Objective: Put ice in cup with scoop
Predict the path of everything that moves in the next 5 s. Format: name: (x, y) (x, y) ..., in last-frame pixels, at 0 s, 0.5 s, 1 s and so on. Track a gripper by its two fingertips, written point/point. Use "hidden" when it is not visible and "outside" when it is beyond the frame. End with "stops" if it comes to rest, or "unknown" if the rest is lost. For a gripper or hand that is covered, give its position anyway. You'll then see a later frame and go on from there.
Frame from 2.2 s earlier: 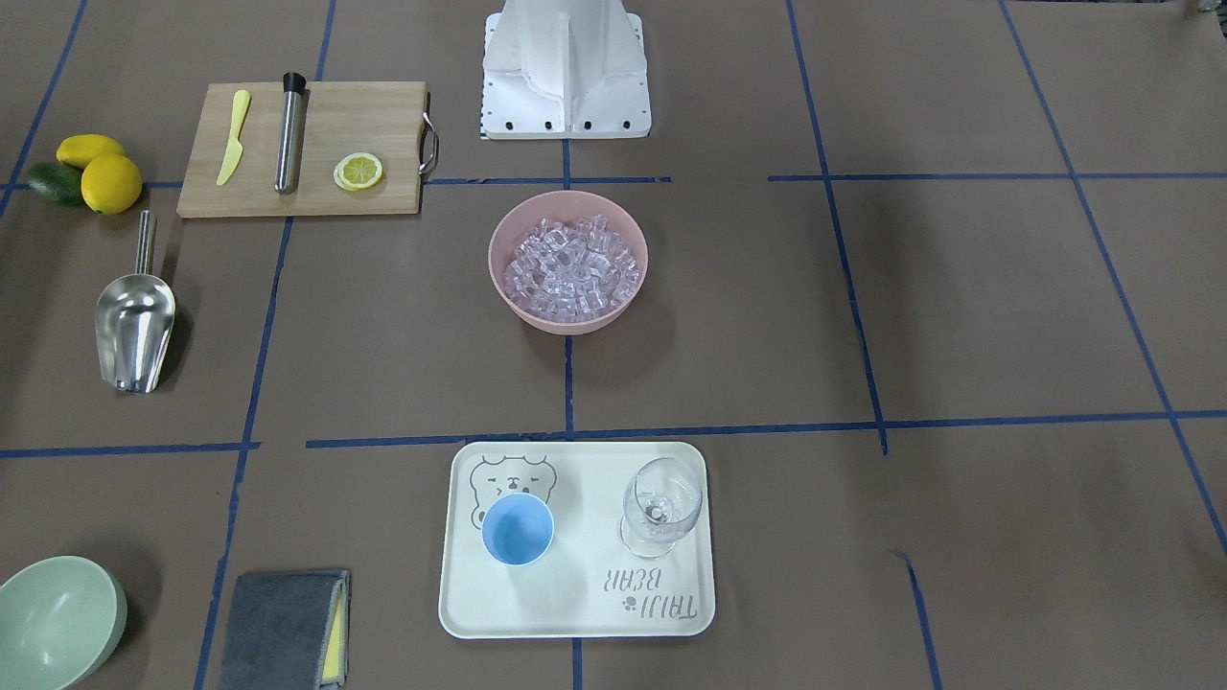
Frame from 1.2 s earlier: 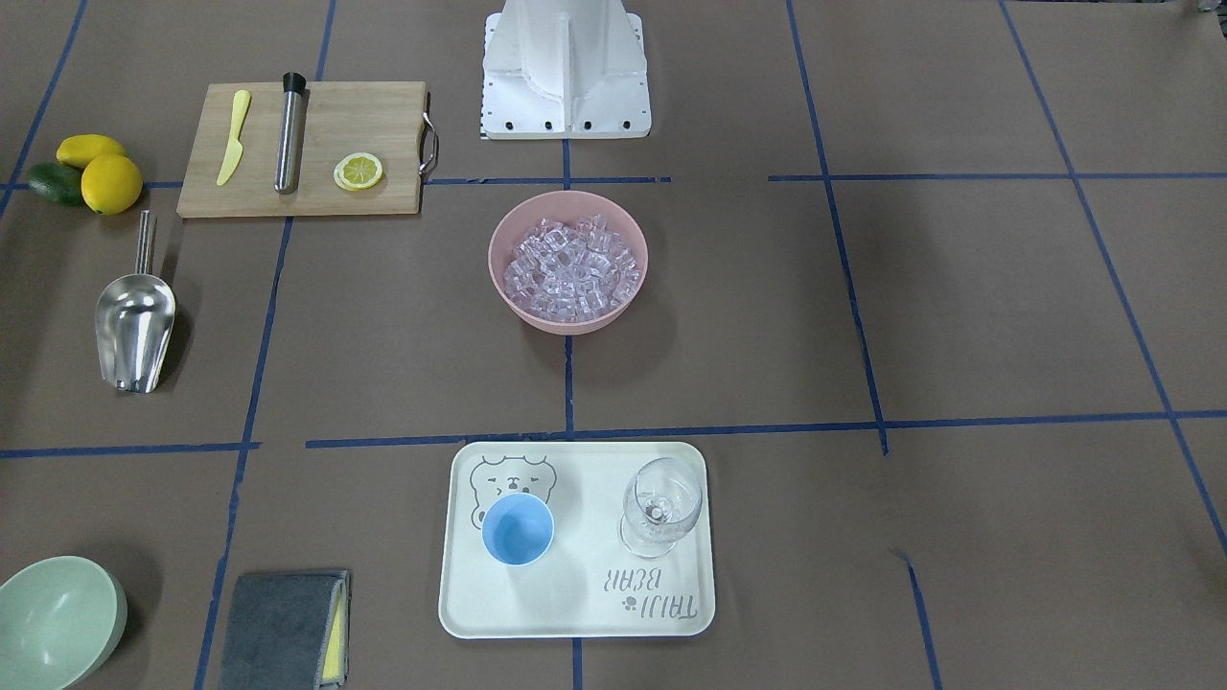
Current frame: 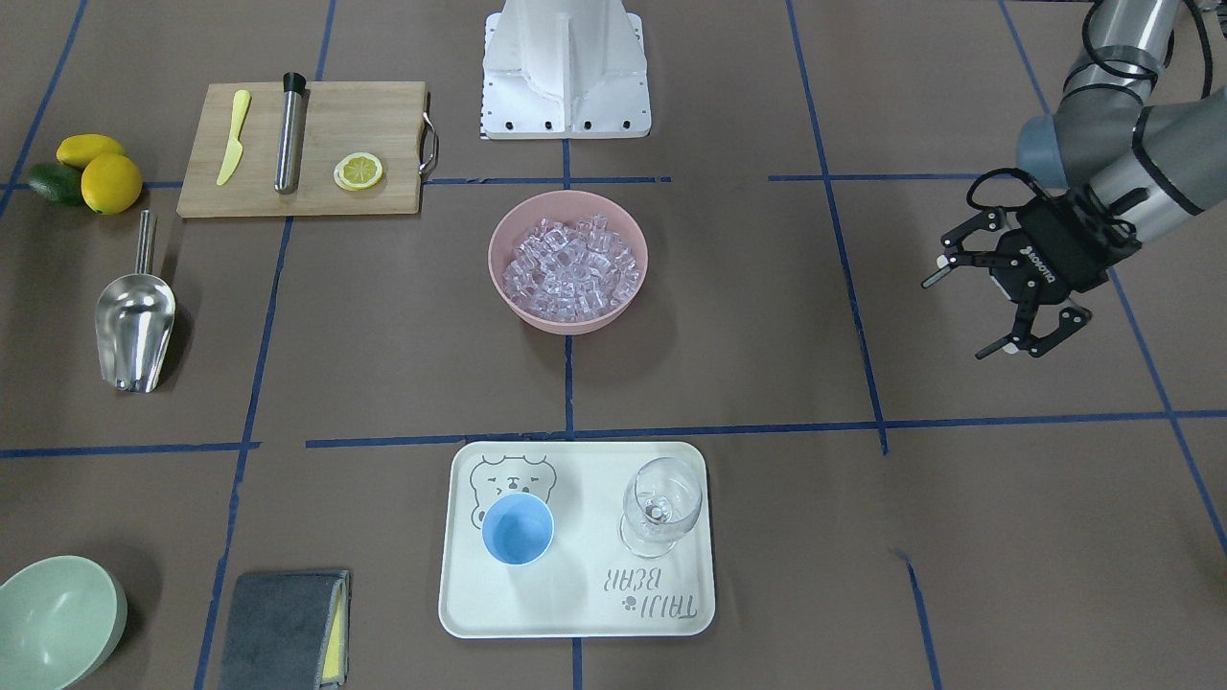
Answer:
metal scoop: (136, 316) (136, 316) (136, 316) (136, 316) (136, 316) (135, 316) (132, 317) (129, 318) (118, 318) (106, 318) (120, 311)
robot's left gripper: (975, 352)/(929, 293) (900, 351)/(858, 285) (889, 352)/(847, 286) (883, 350)/(842, 284) (880, 349)/(840, 283) (879, 348)/(839, 282) (879, 348)/(839, 282) (877, 346)/(837, 280) (874, 344)/(835, 277) (871, 340)/(832, 273) (867, 336)/(828, 269)
robot's right gripper: outside outside (96, 283)/(25, 284) (144, 252)/(76, 254) (175, 244)/(108, 246) (186, 244)/(127, 246) (174, 250)/(134, 251) (166, 252)/(145, 252) (159, 251)/(143, 251) (144, 251)/(127, 254) (135, 252)/(118, 257)

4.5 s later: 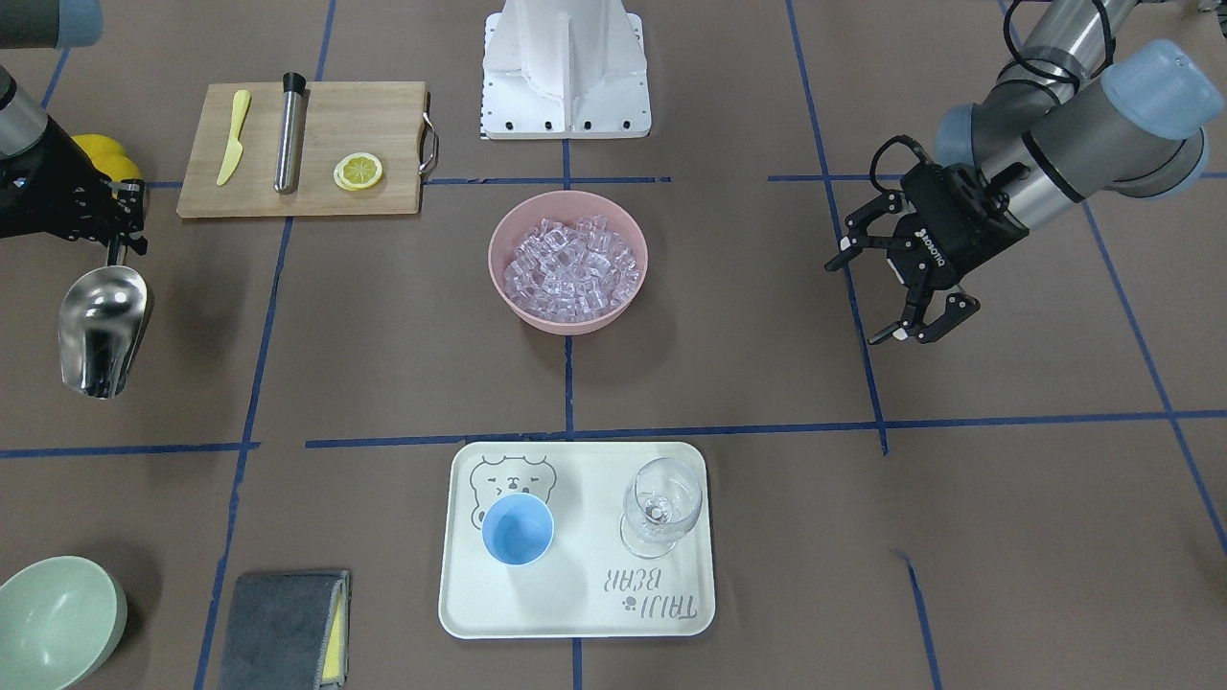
metal scoop: (105, 318) (120, 310) (135, 302) (178, 302) (228, 303) (282, 272) (336, 237) (364, 222) (384, 217) (410, 214) (436, 210)
robot's left gripper: (871, 339)/(831, 272) (867, 336)/(828, 269) (865, 331)/(825, 263) (862, 330)/(823, 262) (782, 307)/(757, 242) (697, 298)/(680, 239) (666, 287)/(655, 230) (645, 287)/(635, 230) stops
robot's right gripper: (144, 251)/(127, 253) (134, 252)/(117, 257) (118, 253)/(100, 262) (140, 274)/(122, 284) (160, 260)/(143, 272) (218, 213)/(205, 226) (245, 193)/(235, 206) (252, 197)/(246, 211) (275, 198)/(271, 212) (307, 194)/(304, 208) (336, 187)/(335, 202)

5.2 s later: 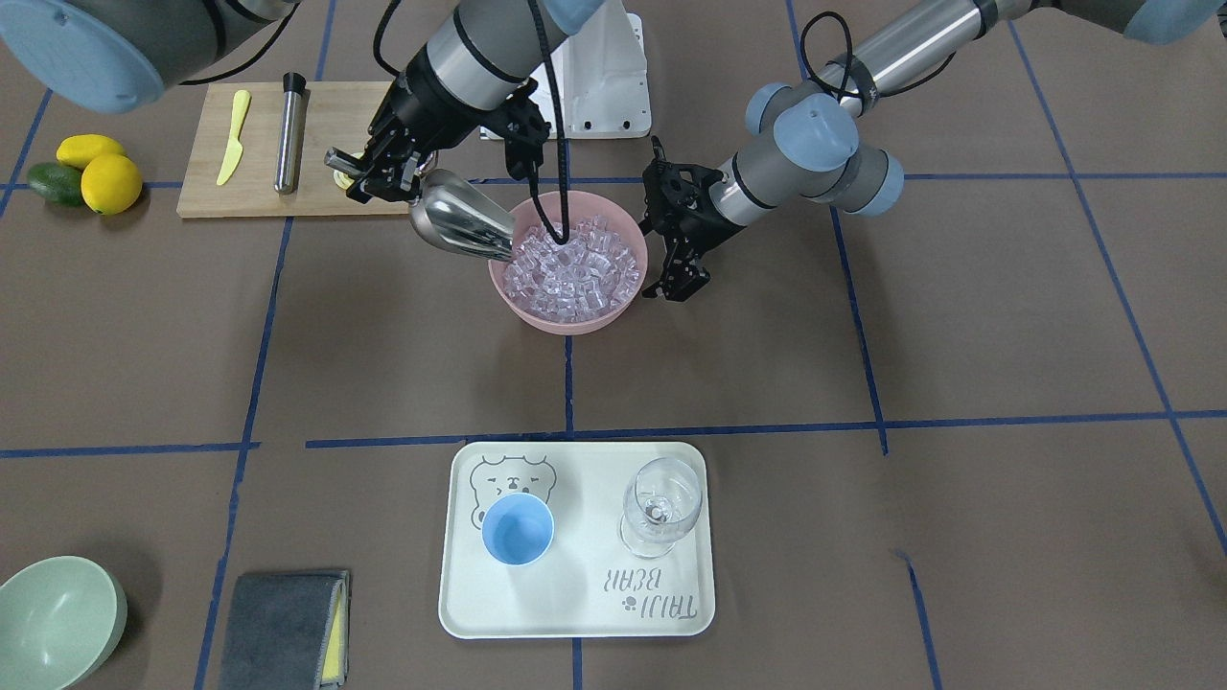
metal scoop: (447, 209) (452, 211) (457, 212) (466, 215) (477, 220) (488, 228) (499, 237) (510, 251) (519, 265) (510, 273) (502, 281)
robot's right gripper: (356, 183)/(355, 198) (380, 181)/(380, 196) (378, 181)/(378, 197) (387, 182)/(387, 198) (401, 190)/(402, 206) (417, 201)/(418, 216) (438, 214)/(439, 228) (448, 234)/(450, 248) (446, 257)/(448, 271) (442, 276)/(444, 290) (429, 286)/(429, 299)

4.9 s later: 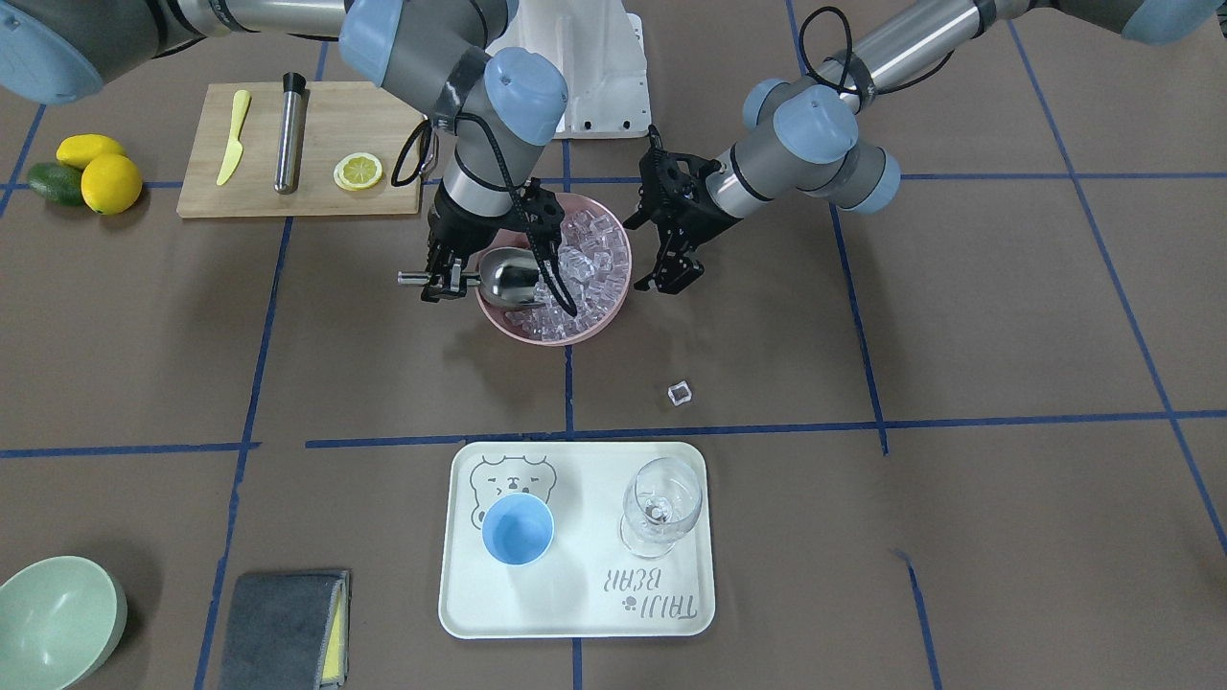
metal scoop: (502, 280) (502, 285) (507, 287) (514, 286) (519, 286) (522, 285) (523, 275) (525, 265) (515, 259) (492, 265) (464, 280)
pink bowl of ice: (552, 268) (552, 275) (555, 278) (559, 279) (562, 279) (564, 278) (573, 278) (581, 278) stops
robot's left gripper: (637, 286)/(627, 229) (637, 286)/(627, 230) (637, 286)/(627, 230) (637, 284)/(627, 228) (638, 283)/(627, 226) (639, 284)/(629, 227) (643, 288)/(631, 231) (669, 302)/(654, 244) (716, 316)/(693, 258) (785, 348)/(748, 290) (890, 375)/(837, 319)
robot's right gripper: (429, 285)/(430, 299) (433, 293)/(433, 306) (443, 293)/(442, 307) (446, 289)/(445, 302) (441, 282)/(440, 296) (435, 280)/(433, 295) (431, 276)/(429, 291) (430, 266)/(428, 281) (418, 261)/(415, 277) (402, 253)/(397, 270) (391, 257)/(384, 275)

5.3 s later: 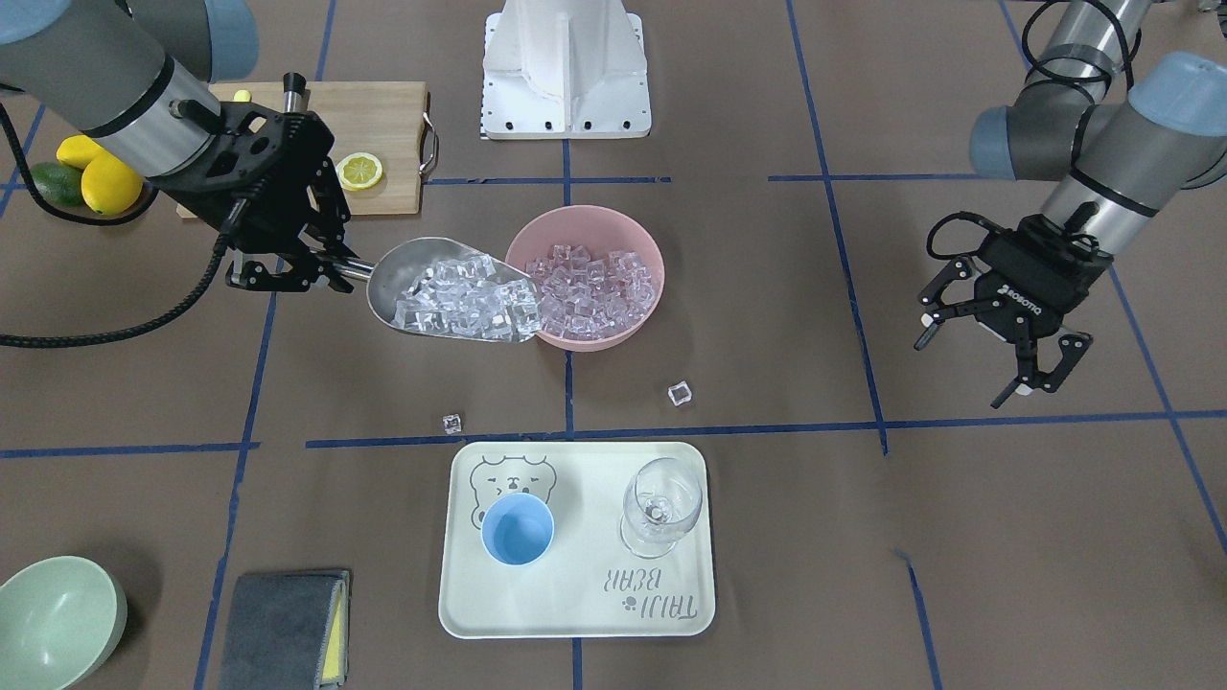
metal scoop: (445, 291) (403, 335) (367, 378) (396, 409) (425, 441) (452, 470) (447, 469) (442, 466) (439, 456) (431, 449) (423, 442)
robot's left gripper: (987, 401)/(918, 348) (1068, 408)/(988, 361) (1127, 401)/(1042, 361) (1146, 399)/(1060, 362) (1154, 399)/(1067, 362) (1162, 400)/(1074, 363) (1162, 399)/(1074, 363) (1161, 399)/(1073, 362) (1150, 394)/(1066, 356) stops
robot's right gripper: (361, 270)/(352, 288) (318, 287)/(304, 304) (309, 307)/(293, 322) (345, 347)/(329, 360) (376, 369)/(360, 382) (397, 386)/(381, 399) (396, 387)/(380, 400) (387, 379)/(371, 391) (374, 370)/(357, 382) (359, 367)/(344, 381) (333, 368)/(319, 383)

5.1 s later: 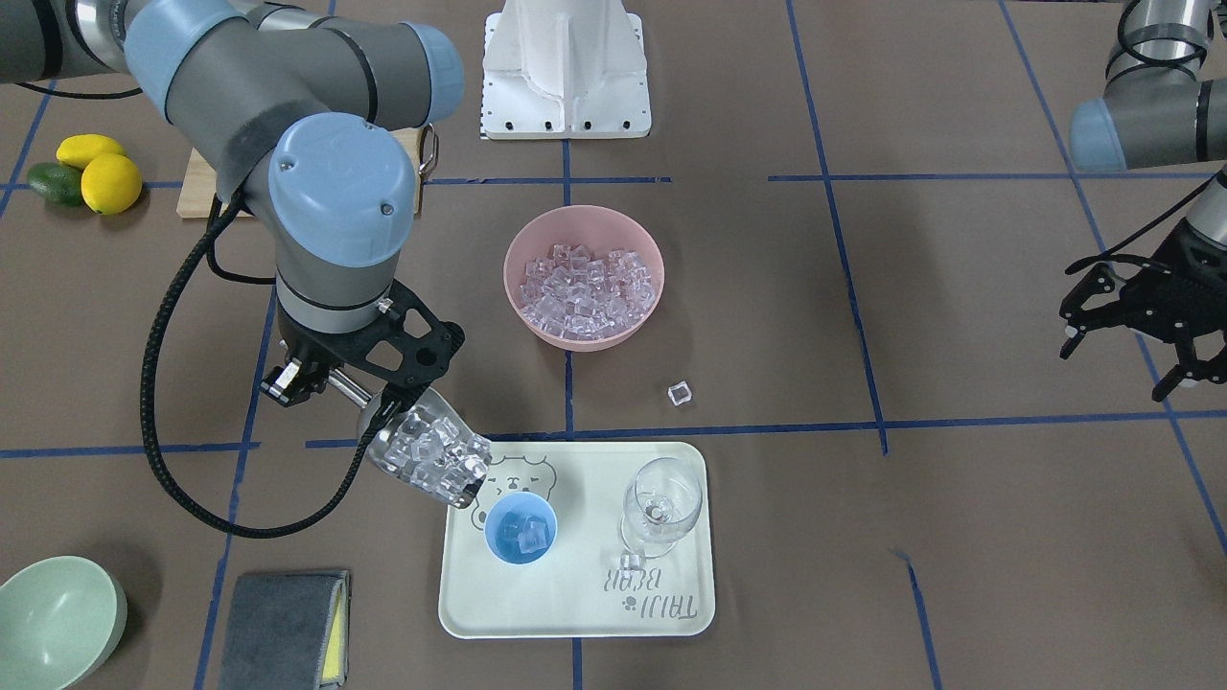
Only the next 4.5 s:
metal scoop: (422, 441) (429, 446) (429, 457) (365, 467) (244, 476) hidden hidden hidden hidden (94, 341)
robot's left gripper: (1151, 394)/(1066, 355) (1154, 393)/(1069, 354) (1154, 392)/(1070, 354) (1166, 387)/(1080, 349) (1205, 364)/(1121, 333) outside/(1153, 315) outside/(1186, 292) outside outside outside
robot's right gripper: (332, 369)/(319, 384) (336, 373)/(322, 388) (337, 384)/(323, 400) (320, 387)/(305, 403) (187, 378)/(167, 393) outside outside outside outside (115, 268)/(100, 269)

